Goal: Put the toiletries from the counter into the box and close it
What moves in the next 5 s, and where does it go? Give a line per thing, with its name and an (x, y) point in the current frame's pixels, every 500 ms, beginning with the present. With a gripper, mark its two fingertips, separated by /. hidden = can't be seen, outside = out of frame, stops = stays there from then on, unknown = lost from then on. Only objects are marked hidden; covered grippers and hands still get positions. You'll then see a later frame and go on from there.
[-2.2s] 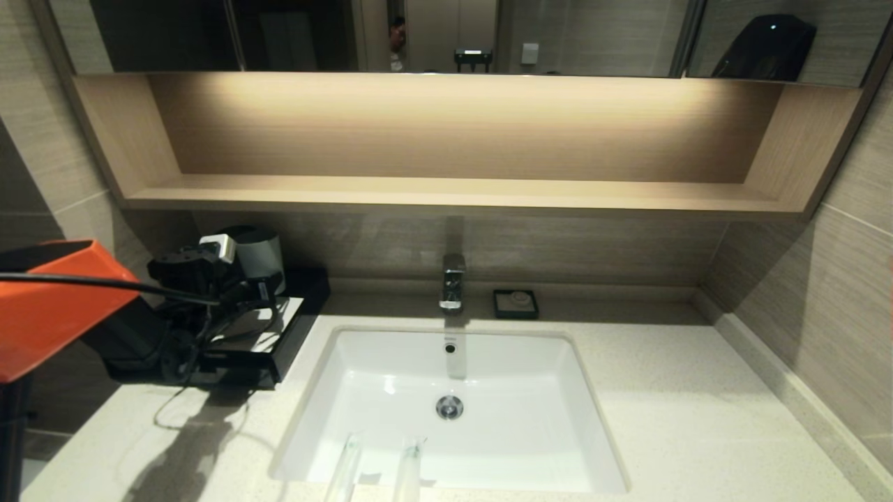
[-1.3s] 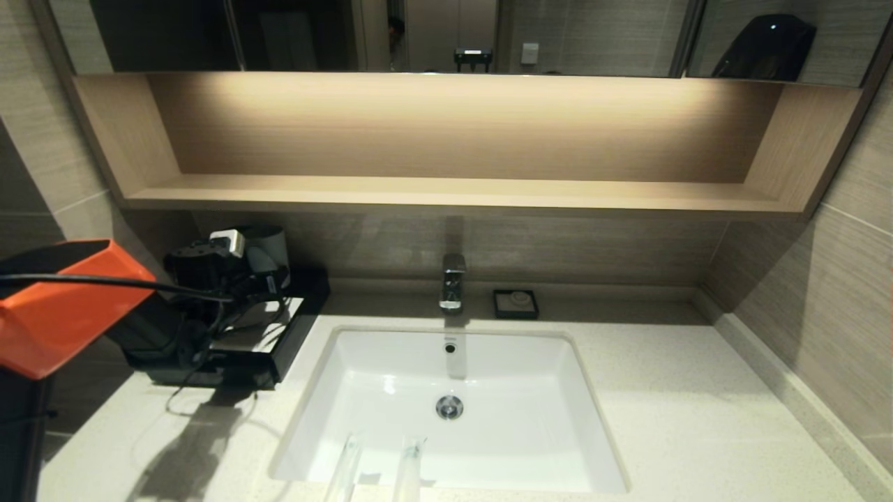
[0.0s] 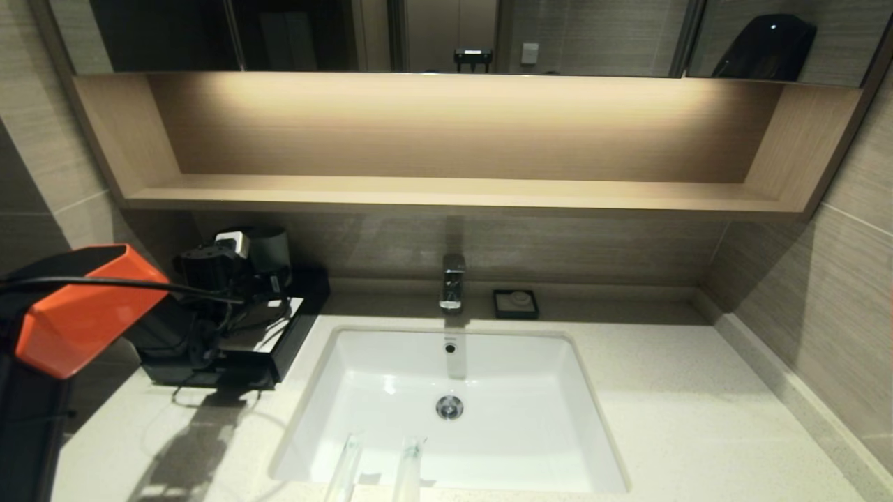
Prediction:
robot's left gripper: (256, 275)/(285, 272) (257, 274)/(286, 271) (259, 276)/(288, 274) (257, 279)/(288, 276) (249, 280)/(293, 277) (242, 282)/(292, 278) (227, 282)/(282, 277) (248, 287)/(284, 285) (266, 286)/(267, 286) (257, 291)/(258, 291) (246, 302)/(247, 302)

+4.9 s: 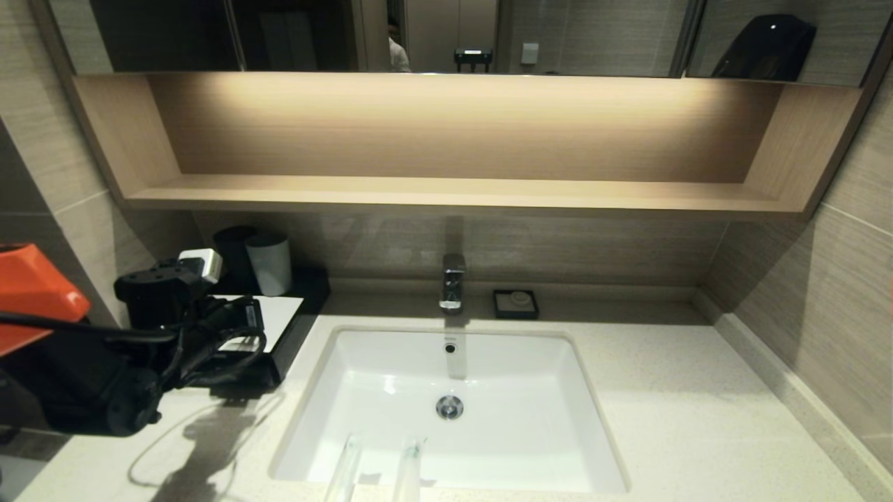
robot's left gripper: (247, 302)/(248, 301) (243, 305)/(244, 305) (250, 302)/(251, 302) (255, 292)/(257, 292) (262, 287)/(263, 287) (263, 286)/(265, 286) (263, 283)/(265, 283) (254, 287)/(256, 286) (245, 298)/(247, 298) (241, 293)/(242, 293) (279, 311)/(281, 311)

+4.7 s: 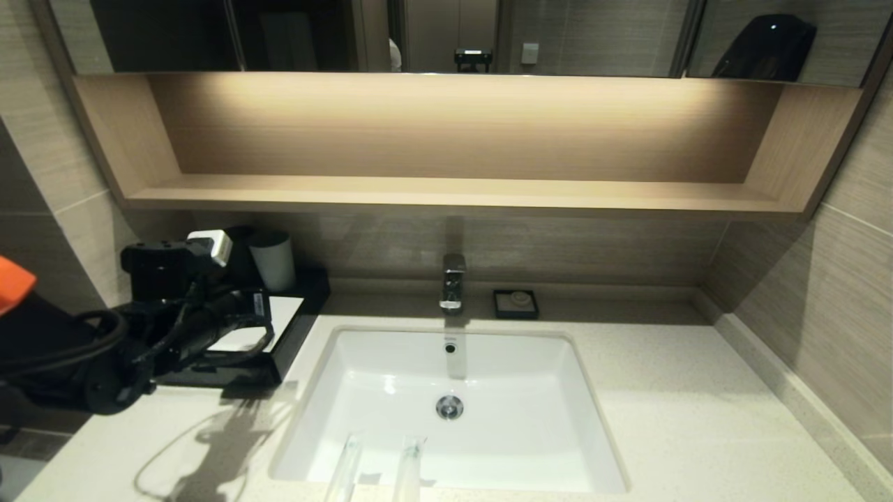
robot's left gripper: (253, 295)/(255, 295) (286, 319)/(288, 319) (312, 342)/(314, 342) (336, 357)/(337, 357) (344, 387)/(345, 387) (343, 400)/(344, 399) (277, 399)/(279, 399) (216, 412)/(217, 412) (164, 393)/(166, 392) (168, 389)/(170, 389) (172, 388)/(174, 388)

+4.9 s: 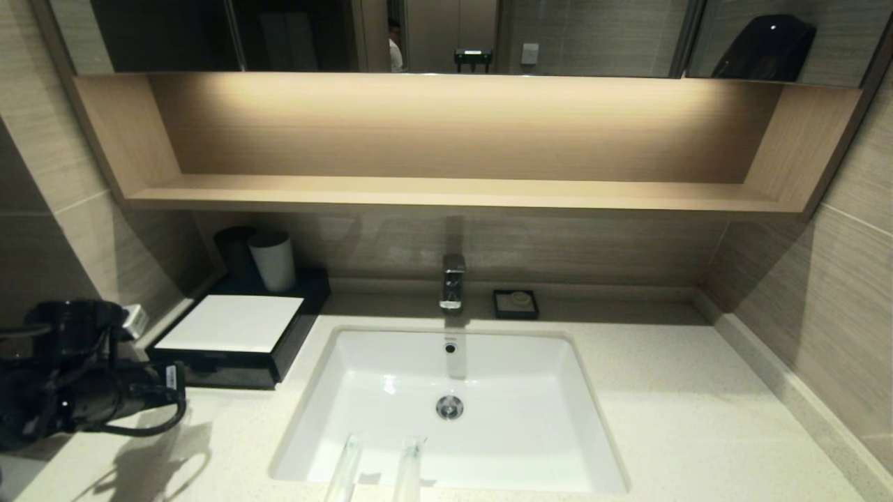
robot's left gripper: (172, 388)/(174, 388) (178, 383)/(180, 383) (183, 380)/(185, 380) (188, 374)/(190, 374) (192, 371)/(194, 371) (197, 370)/(198, 370) (201, 370)/(203, 370) (203, 368)/(205, 368) (206, 366)/(207, 365) stops

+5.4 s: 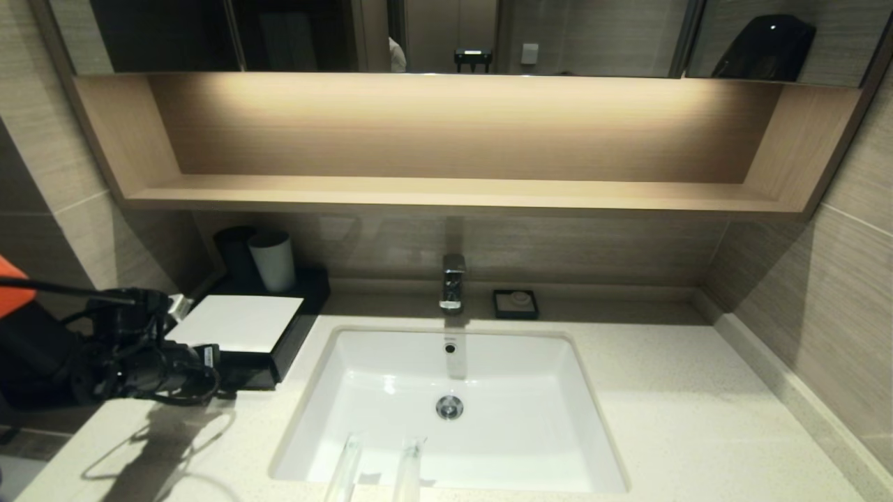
black box drawer: (230, 350) (226, 355) (223, 360) (220, 364) (217, 369) (212, 375) (207, 382) (204, 385) (201, 389) (196, 395) (193, 400)
robot's left gripper: (210, 371)/(212, 371) (209, 377)/(211, 376) (207, 381)/(209, 381) (205, 388)/(207, 387) (200, 393)/(201, 393) (196, 400)/(198, 400) (191, 410)/(193, 410) (188, 415)/(190, 414) (186, 421)/(187, 421) (179, 430)/(181, 430) (175, 437)/(177, 437)

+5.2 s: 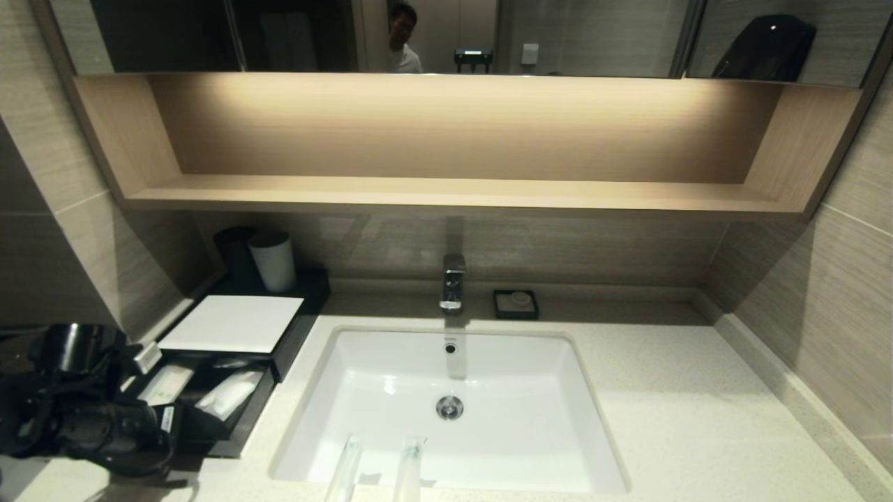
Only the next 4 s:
robot's left gripper: (173, 439)/(175, 439) (166, 444)/(168, 444) (164, 433)/(166, 432) (167, 396)/(169, 395) (202, 357)/(204, 357) (244, 390)/(245, 390) (274, 456)/(276, 456) (271, 489)/(273, 490) (273, 490)/(275, 490)

